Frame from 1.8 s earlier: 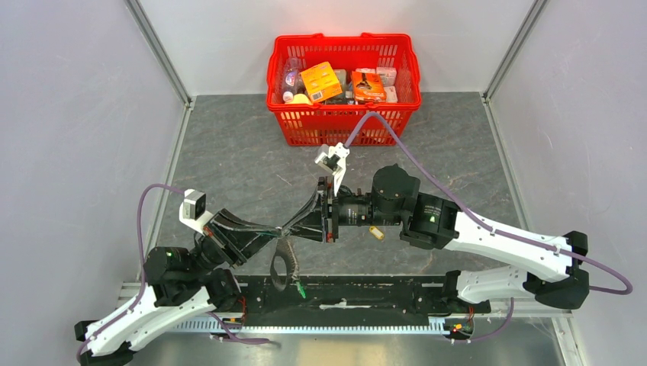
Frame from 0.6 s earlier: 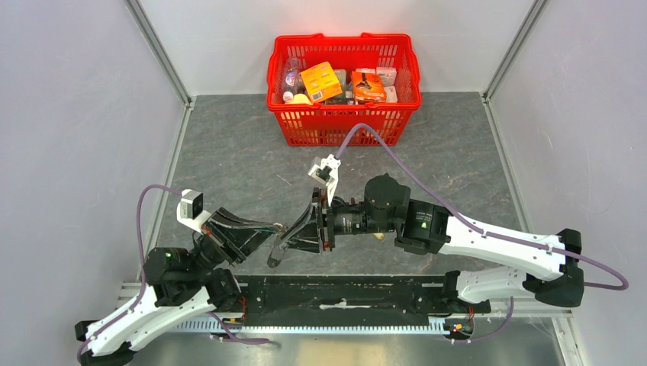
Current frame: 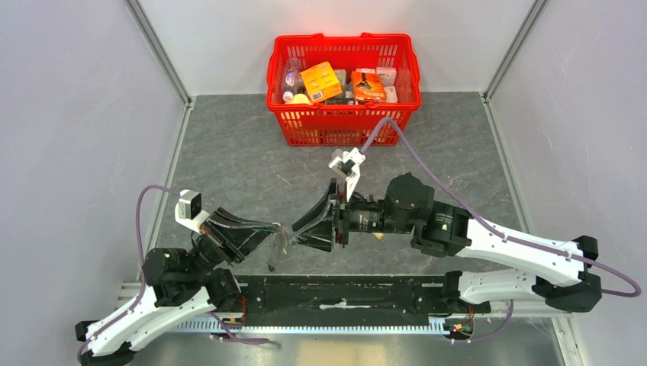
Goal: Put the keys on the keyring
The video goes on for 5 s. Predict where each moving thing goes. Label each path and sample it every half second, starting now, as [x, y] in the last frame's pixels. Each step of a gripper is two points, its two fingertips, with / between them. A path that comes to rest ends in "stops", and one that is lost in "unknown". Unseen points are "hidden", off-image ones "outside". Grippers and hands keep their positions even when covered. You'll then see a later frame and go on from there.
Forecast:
metal keyring holder: [278, 248] [276, 253] [277, 252] [278, 252] [278, 251] [279, 257] [295, 267] [297, 281] [293, 290] stops
key with green tag: hidden [283, 279] hidden hidden hidden hidden [311, 278] [307, 284] [296, 297] [308, 302] [305, 299]
robot's left gripper: [278, 224]/[278, 224] [276, 224]/[276, 224] [278, 224]/[278, 224] [277, 224]/[277, 224] [276, 224]/[276, 224] [281, 224]/[279, 229] [264, 235]/[258, 246] [292, 246]/[291, 255] [289, 262]/[286, 272] [295, 269]/[293, 274] [297, 273]/[297, 273]
robot's right gripper: [288, 238]/[292, 225] [284, 238]/[289, 226] [281, 236]/[285, 225] [277, 234]/[280, 226] [275, 231]/[276, 228] [283, 231]/[283, 231] [299, 246]/[299, 246] [301, 270]/[301, 270] [297, 273]/[297, 273] stops

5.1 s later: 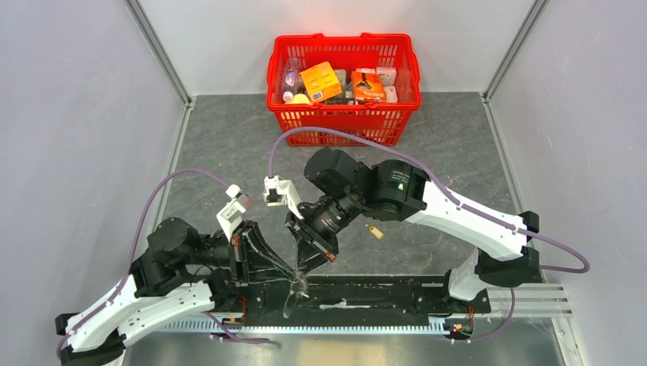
metal keyring holder: [296, 293] [295, 293] [299, 285] [300, 279] [301, 272] [299, 267] [282, 266] [290, 270] [287, 275] [282, 265] [288, 269]
key with green tag: [301, 297] [289, 300] [307, 301] [310, 293] [312, 285] [309, 278] [285, 280] [308, 280] [308, 285] hidden [301, 283]
robot's left gripper: [297, 273]/[297, 273] [294, 271]/[294, 271] [291, 264]/[291, 264] [281, 249]/[281, 249] [288, 244]/[288, 244] [299, 241]/[299, 241] [293, 243]/[293, 243] [292, 243]/[292, 243] [290, 244]/[290, 244] [291, 245]/[290, 245] [293, 242]/[283, 241]
robot's right gripper: [296, 275]/[296, 275] [308, 276]/[309, 261] [315, 260]/[320, 244] [303, 252]/[308, 237] [314, 254]/[312, 227] [326, 265]/[316, 238] [304, 247]/[298, 232] [296, 249]/[293, 240] [291, 252]/[287, 246] [288, 250]/[288, 250] [297, 258]/[297, 258]

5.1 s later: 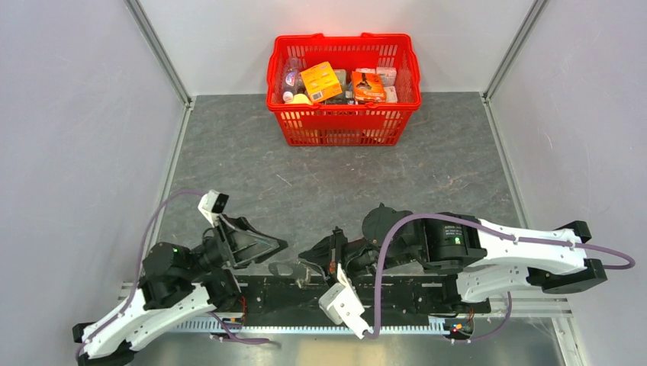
metal keyring holder: [289, 270] [300, 274] [301, 274] [299, 273] [300, 275] [296, 272] [300, 275] [300, 279] [299, 277] [302, 271] [305, 269]
key with green tag: [301, 283] [296, 284] [295, 285] [306, 292] [309, 295] [300, 289] [308, 289] [303, 295] [301, 295] [307, 287] [310, 285]
robot's left gripper: [289, 241]/[279, 240] [271, 234]/[268, 241] [291, 249]/[290, 255] [286, 255]/[283, 265] [288, 254]/[285, 265] [289, 258]/[288, 261] [289, 258]/[289, 258] [290, 259]/[290, 259] [291, 258]/[291, 258] [298, 253]/[298, 253] [297, 254]/[297, 254]
robot's right gripper: [299, 258]/[299, 258] [299, 249]/[299, 249] [300, 256]/[300, 256] [298, 261]/[298, 261] [291, 257]/[291, 257] [287, 254]/[287, 254] [286, 256]/[287, 253] [288, 283]/[294, 238] [308, 243]/[331, 210] [362, 224]/[393, 211] [380, 234]/[400, 236]

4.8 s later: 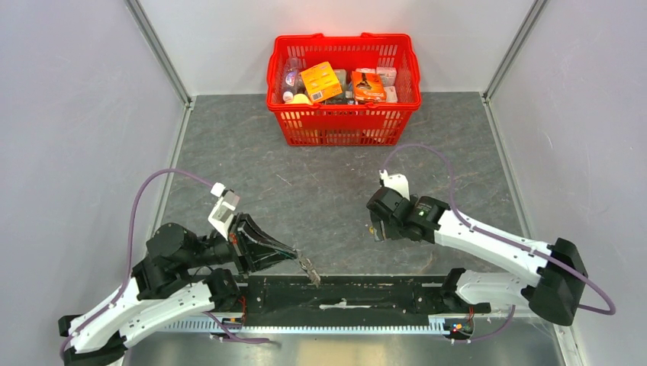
metal keyring holder: [308, 267] [300, 272] [299, 272] [300, 272] [301, 275] [302, 273] [305, 270] [311, 267] [314, 259] [313, 251] [312, 242]
key with green tag: [314, 281] [302, 290] [305, 291] [307, 288] [305, 293] [307, 291] [310, 288] [316, 285] [317, 276] [317, 266] [316, 255]
key with yellow tag: [375, 232] [375, 232] [375, 232] [375, 232] [375, 230] [376, 218] [372, 220] [360, 232] [344, 235] [327, 235] [310, 236]
robot's left gripper: [299, 252]/[299, 252] [293, 255]/[293, 255] [292, 256]/[292, 256] [293, 256]/[293, 256] [292, 257]/[292, 257] [292, 257]/[292, 257] [300, 255]/[300, 255] [308, 253]/[308, 253] [309, 240]/[309, 240] [306, 227]/[306, 227] [306, 223]/[306, 223]
robot's right gripper: [379, 230]/[407, 226] [375, 232]/[388, 237] [378, 237]/[388, 243] [378, 236]/[385, 241] [382, 237]/[384, 238] [384, 229]/[384, 229] [378, 212]/[378, 212] [367, 223]/[367, 223] [345, 232]/[345, 232] [322, 232]/[322, 232] [308, 223]/[308, 223]

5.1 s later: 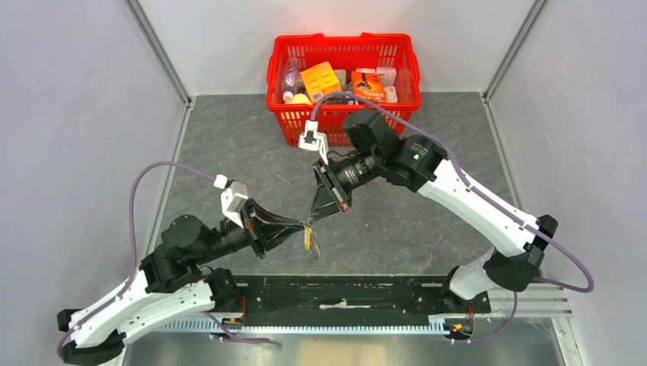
metal keyring holder: [311, 241] [305, 243] [305, 242] [301, 237] [301, 246] [301, 244] [301, 244] [299, 240] stops
key with green tag: [316, 254] [307, 262] [305, 264] [310, 259] [307, 270] [304, 265] stops
robot's right gripper: [307, 221]/[307, 221] [305, 220]/[305, 220] [308, 226]/[308, 226] [310, 234]/[312, 228] [322, 216]/[321, 203] [306, 219]/[306, 209] [303, 222]/[303, 213] [301, 221]/[301, 213] [298, 220]/[298, 214] [296, 221]/[296, 216] [296, 219]/[296, 219]

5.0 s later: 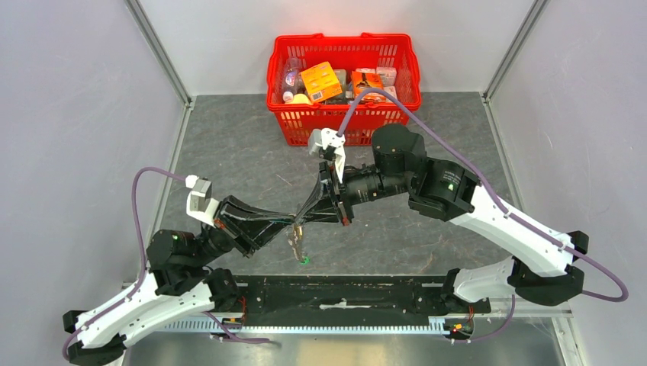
metal keyring holder: [296, 240] [312, 256] [324, 272] [327, 279] [317, 277] [317, 278] [317, 279] [316, 278] [315, 275] [313, 273] [309, 268]
key with green tag: [304, 260] [319, 275] [330, 290] [334, 299] [317, 294] [317, 295] [317, 296] [317, 295] [317, 291] stops
key with yellow tag: [298, 232] [315, 249] [329, 265] [333, 273] [325, 271] [325, 270] [325, 269] [324, 268] [321, 267] [318, 266] [314, 264]
robot's left gripper: [296, 216]/[296, 216] [283, 224]/[280, 233] [313, 241]/[313, 249] [316, 248]/[316, 256] [318, 252]/[317, 260] [316, 257]/[316, 260] [316, 257]/[316, 260] [315, 259]/[315, 259] [316, 259]/[316, 259] [309, 256]/[309, 256] [306, 254]/[306, 254]
robot's right gripper: [296, 219]/[296, 219] [312, 231]/[312, 231] [324, 256]/[324, 256] [326, 264]/[326, 264] [315, 260]/[315, 260] [313, 259]/[313, 259] [313, 259]/[313, 259] [317, 258]/[317, 258] [317, 258]/[317, 258] [316, 262]/[314, 254] [321, 256]/[319, 243]

